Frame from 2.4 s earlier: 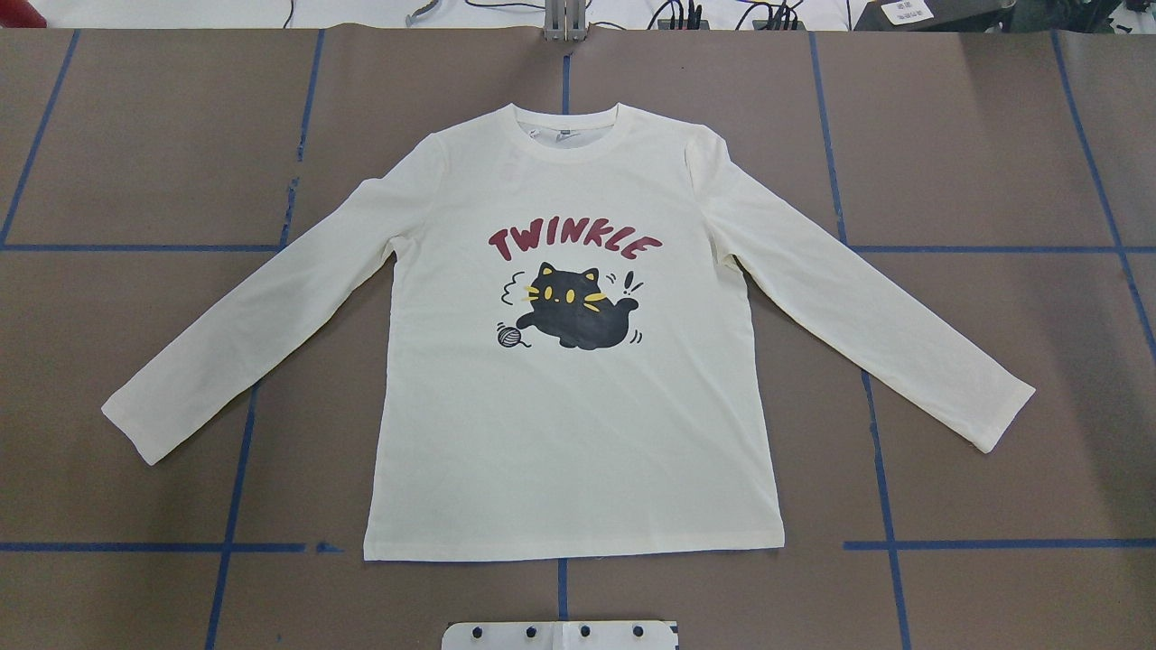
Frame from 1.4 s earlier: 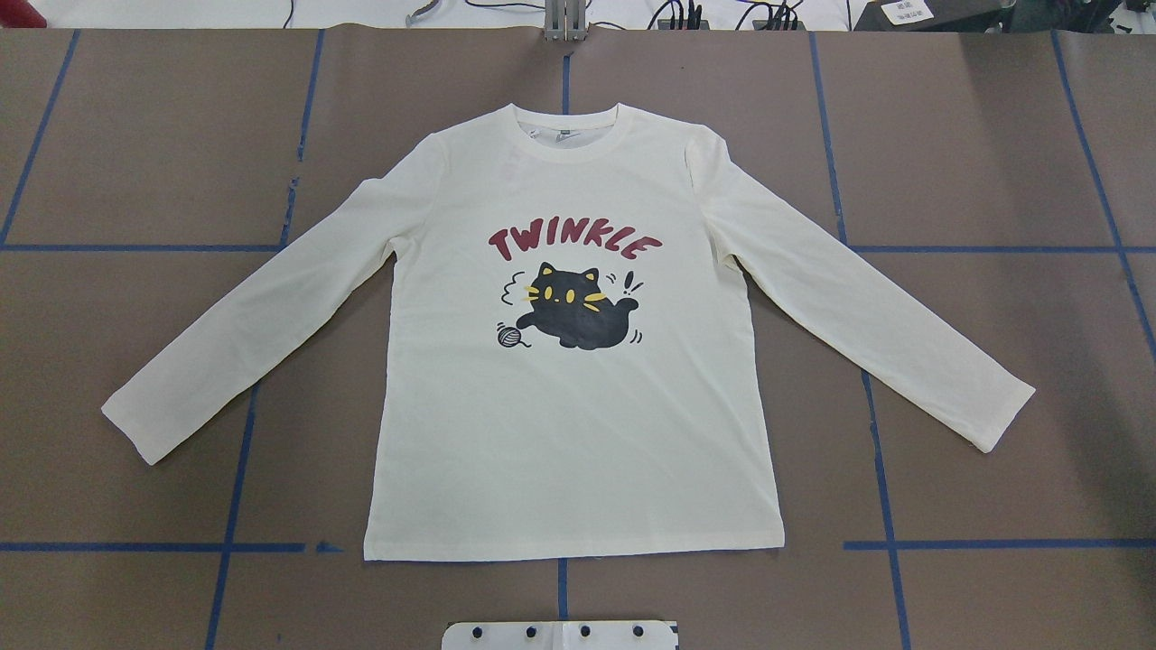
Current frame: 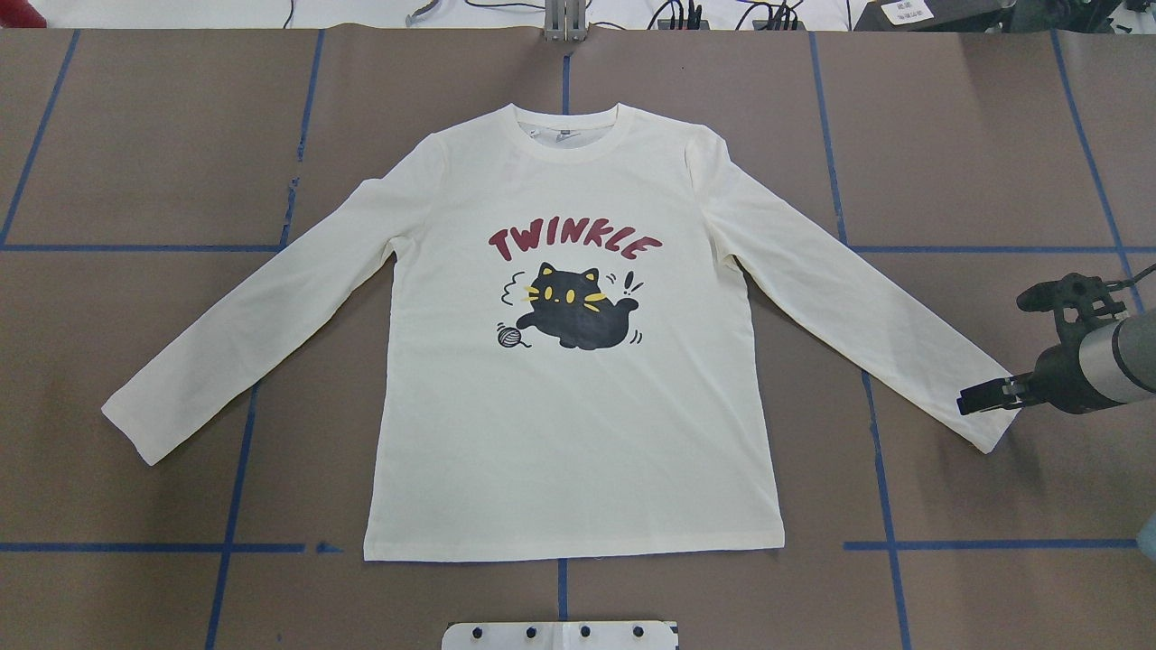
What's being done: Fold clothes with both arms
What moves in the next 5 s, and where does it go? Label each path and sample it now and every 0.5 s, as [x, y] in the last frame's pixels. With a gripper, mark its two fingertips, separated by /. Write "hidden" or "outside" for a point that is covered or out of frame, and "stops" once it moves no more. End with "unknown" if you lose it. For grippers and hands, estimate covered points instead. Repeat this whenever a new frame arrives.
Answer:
white long-sleeve cat shirt: [569, 338] [569, 338] [569, 338] [569, 338] [569, 338] [569, 338] [569, 338] [569, 338] [567, 338] [557, 335] [536, 332]
robot's right gripper: [963, 407]/[1026, 398] [967, 415]/[1030, 407] [972, 416]/[1036, 410] [980, 413]/[1030, 409] [986, 414]/[1024, 411] [983, 415]/[1035, 411] [984, 415]/[1036, 411] [991, 414]/[1020, 412] [993, 400]/[995, 400] [874, 316]/[876, 316] [675, 171]/[677, 171]

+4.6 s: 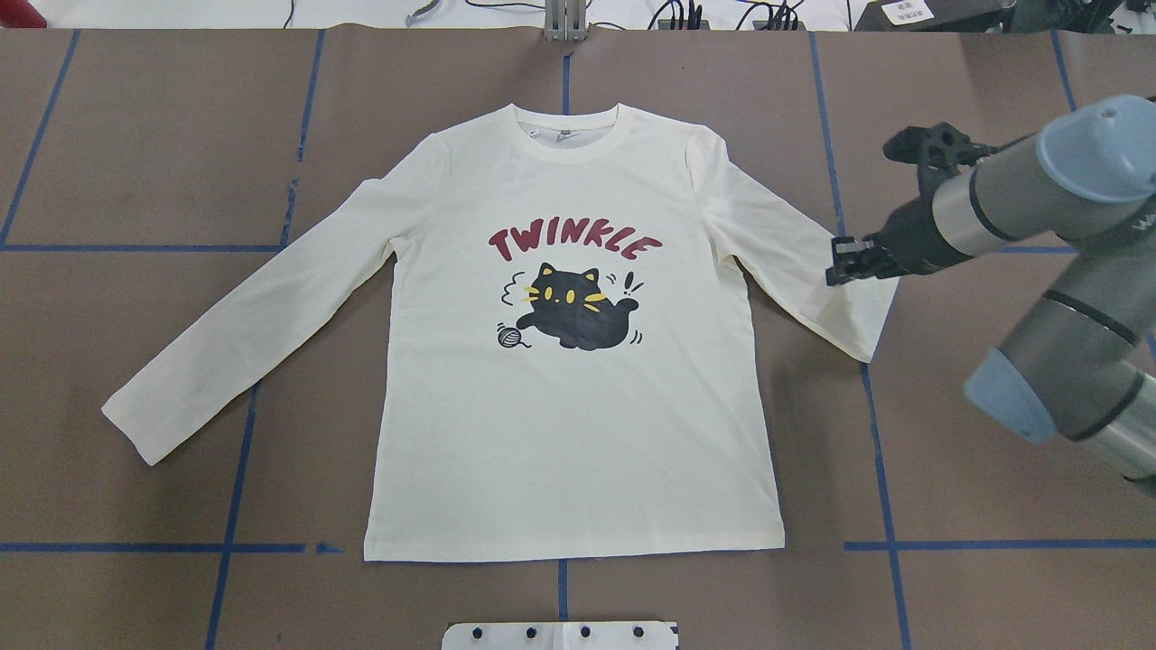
white long-sleeve cat shirt: [553, 334] [533, 333] [526, 334] stops
robot's left gripper: outside outside outside outside outside outside [28, 280]/[97, 270] [90, 395]/[159, 369] [89, 422]/[160, 396] [91, 432]/[161, 405] [106, 436]/[167, 410]
robot's right gripper: [829, 280]/[831, 280] [619, 137]/[621, 138] [455, 146]/[457, 147] [404, 188]/[407, 188] [345, 168]/[388, 172] [342, 171]/[419, 180] [504, 167]/[581, 167] [678, 183]/[754, 171] [696, 188]/[772, 176] stops

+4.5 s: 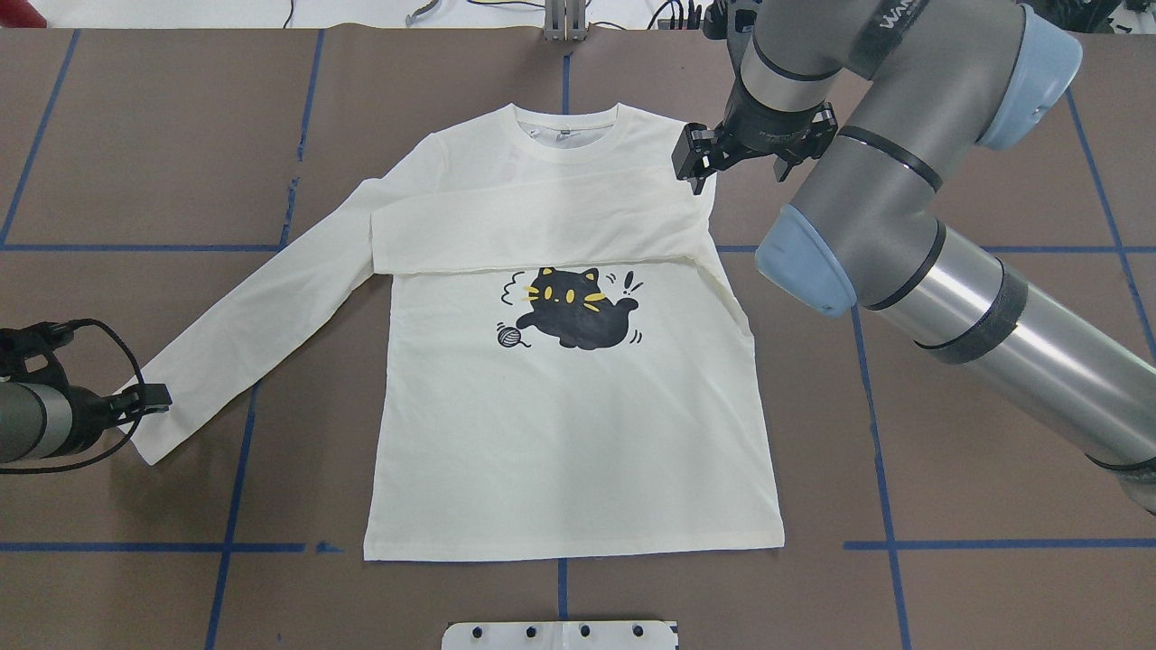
white long-sleeve cat shirt: [524, 338] [524, 338] [524, 338] [527, 339] [534, 337] [549, 336] [561, 335] stops
robot's left gripper: [91, 432]/[161, 405] [105, 437]/[167, 410] [132, 430]/[164, 416] [159, 421]/[163, 419] [209, 372]/[212, 371] [280, 205]/[283, 204] [484, 86]/[487, 84] [595, 126]/[598, 124] [647, 153]/[659, 144] [635, 166]/[686, 134] [537, 215]/[600, 191]
robot's right gripper: [697, 188]/[773, 176] [697, 188]/[773, 176] [696, 188]/[772, 176] [697, 187]/[773, 175] [734, 210]/[810, 199] [822, 269]/[899, 259] [852, 289]/[931, 280] [850, 288]/[928, 278] [845, 287]/[924, 278] [839, 287]/[917, 278] [759, 331]/[836, 331]

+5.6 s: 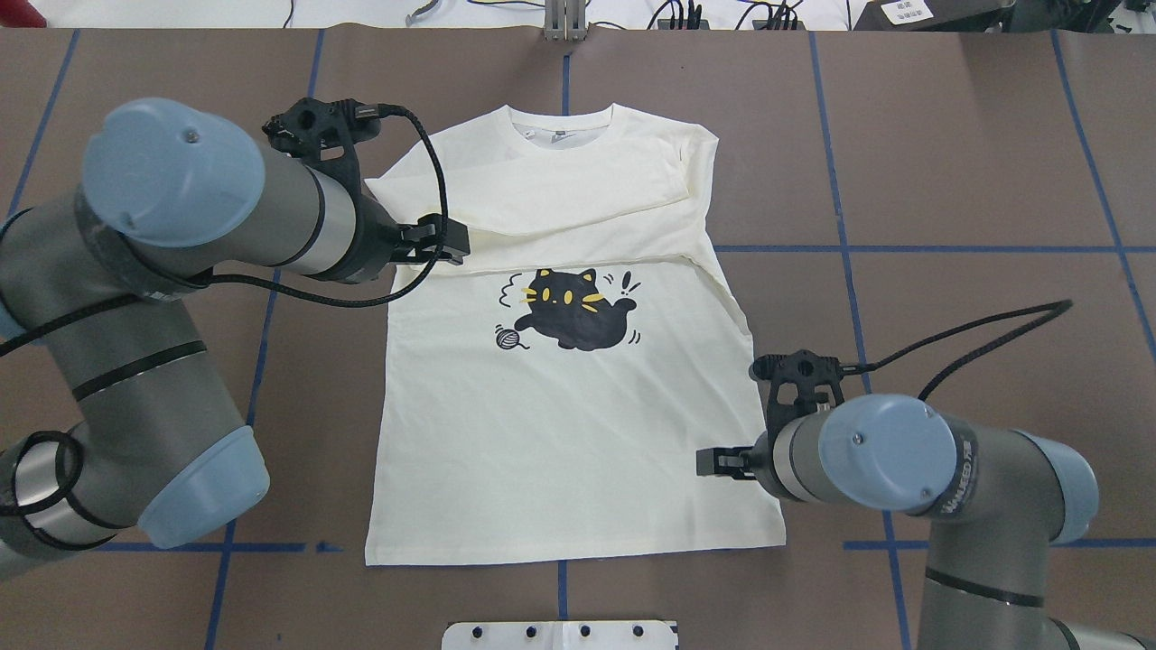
robot's left gripper: [383, 267]/[459, 254] [375, 282]/[454, 270] [378, 282]/[457, 271] [377, 284]/[456, 273] [378, 283]/[457, 272] [376, 290]/[455, 279] [368, 408]/[442, 391] [354, 529]/[423, 508] [341, 546]/[401, 527] [342, 549]/[395, 533] [355, 546]/[386, 537]
robot's right gripper: [712, 460]/[784, 462] [725, 526]/[796, 530] [730, 538]/[795, 541] [754, 539]/[781, 541] [763, 538]/[785, 539] [772, 537]/[774, 537] [757, 534]/[759, 534] [749, 529]/[751, 529] [749, 523]/[751, 523] stops

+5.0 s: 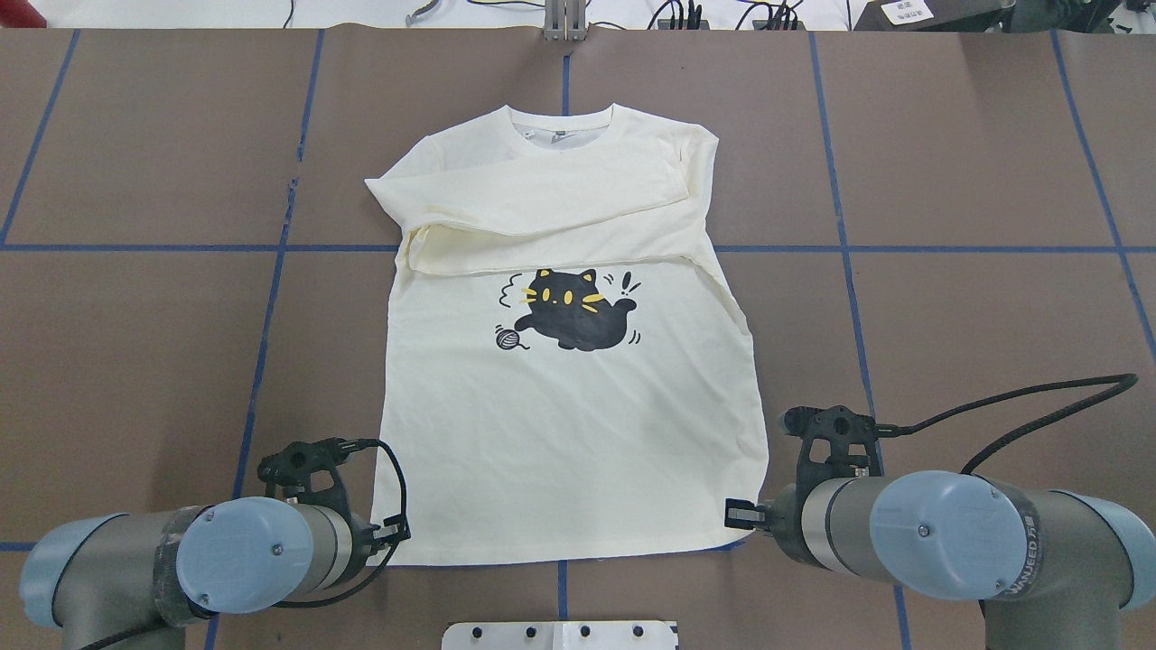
white long-sleeve cat shirt: [565, 341] [565, 341] [565, 341] [562, 379] [561, 429] [562, 423] [559, 370] [554, 349] [552, 332] [555, 321] [556, 316]
robot's left gripper: [357, 546]/[385, 537] [373, 543]/[381, 541] [374, 543]/[375, 543] [353, 560]/[354, 559] [328, 643]/[329, 643] [327, 570]/[328, 570] [320, 474]/[321, 473] [315, 390]/[316, 390] [312, 296]/[314, 296] [330, 256]/[331, 256] [349, 238]/[351, 238]
robot's right gripper: [750, 517]/[752, 517] [751, 511]/[753, 512] [751, 511]/[752, 511] [766, 534]/[768, 534] [824, 631]/[826, 631] [770, 536]/[772, 537] [769, 406]/[771, 406] [749, 319]/[750, 320] [729, 230]/[731, 231] [729, 190]/[730, 190] [706, 173]/[707, 173]

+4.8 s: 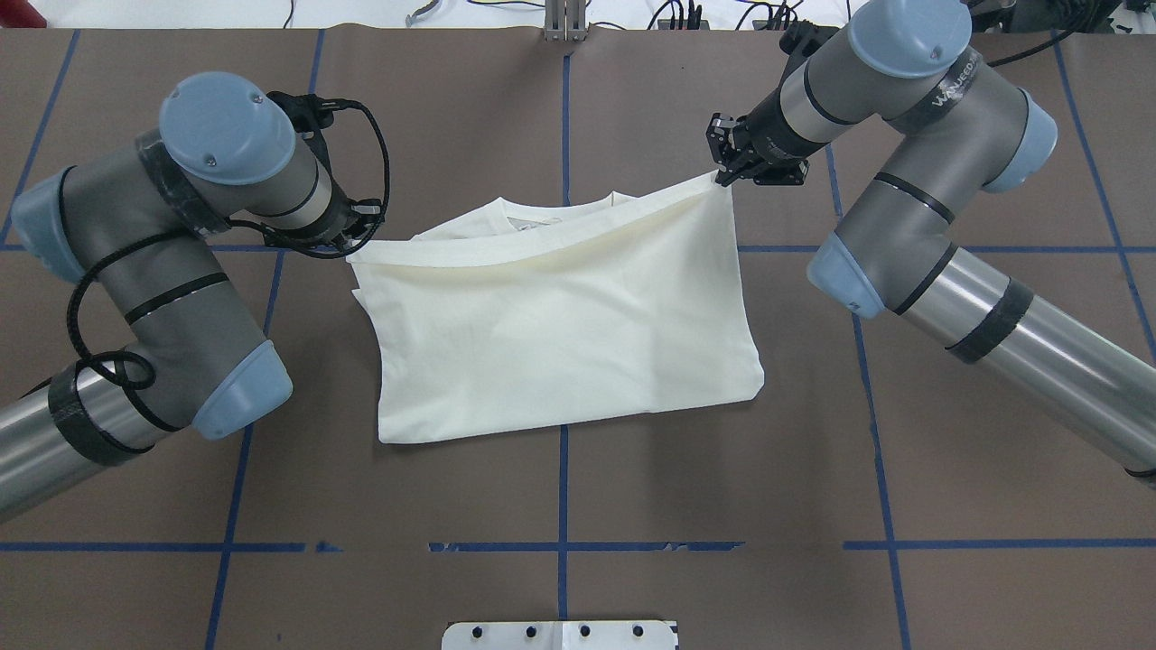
white long-sleeve cat shirt: [556, 316] [557, 316] [558, 318] [558, 318] [558, 318] [558, 318] [558, 318] [557, 319] [608, 360] [682, 440] [701, 462]
robot's left gripper: [344, 244]/[345, 244] [360, 235]/[361, 235] [349, 235]/[383, 225] [326, 233]/[397, 212] [323, 232]/[396, 210] [318, 236]/[392, 215] [318, 239]/[391, 217] [319, 240]/[393, 218] [323, 240]/[397, 218] [340, 258]/[414, 234] [394, 336]/[465, 309]
robot's right gripper: [720, 178]/[722, 179] [697, 173]/[699, 174] [683, 169]/[715, 183] [692, 249]/[753, 271] [728, 344]/[791, 359] [709, 356]/[769, 368] [717, 356]/[761, 365] [736, 359]/[737, 359] [794, 449]/[795, 449] [876, 629]/[879, 628] [810, 597]/[850, 596]

